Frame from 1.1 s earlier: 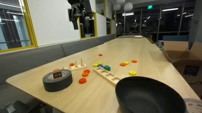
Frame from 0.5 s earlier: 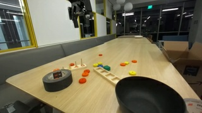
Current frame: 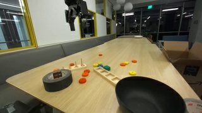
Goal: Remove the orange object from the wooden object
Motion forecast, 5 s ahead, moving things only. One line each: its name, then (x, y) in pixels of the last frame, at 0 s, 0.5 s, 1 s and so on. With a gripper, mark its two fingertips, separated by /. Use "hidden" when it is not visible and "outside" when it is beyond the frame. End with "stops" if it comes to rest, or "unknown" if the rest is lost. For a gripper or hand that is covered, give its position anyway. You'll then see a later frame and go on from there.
gripper: (84, 28)/(74, 31) (68, 35)/(60, 35) (48, 44)/(43, 43) (45, 50)/(42, 48) (52, 59)/(50, 55) (56, 67)/(54, 63) (60, 70)/(58, 66) (61, 71)/(59, 67) (60, 71)/(58, 67) (59, 72)/(57, 68) (57, 73)/(55, 69)

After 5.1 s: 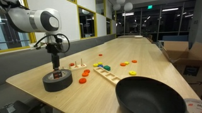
orange ring: (56, 70) (57, 70) (57, 70) (59, 67) (59, 64) (50, 63) (43, 67) (41, 73) (40, 78) (40, 80) (40, 80)
gripper: (57, 73)/(55, 69) (56, 74)/(55, 70) (56, 73)/(55, 71) (57, 71)/(56, 70) (59, 65)/(58, 63) (48, 64)/(47, 63) (41, 69)/(40, 67) (39, 75)/(38, 73) (38, 80)/(37, 78) (41, 80)/(38, 77) (55, 63)/(51, 61)

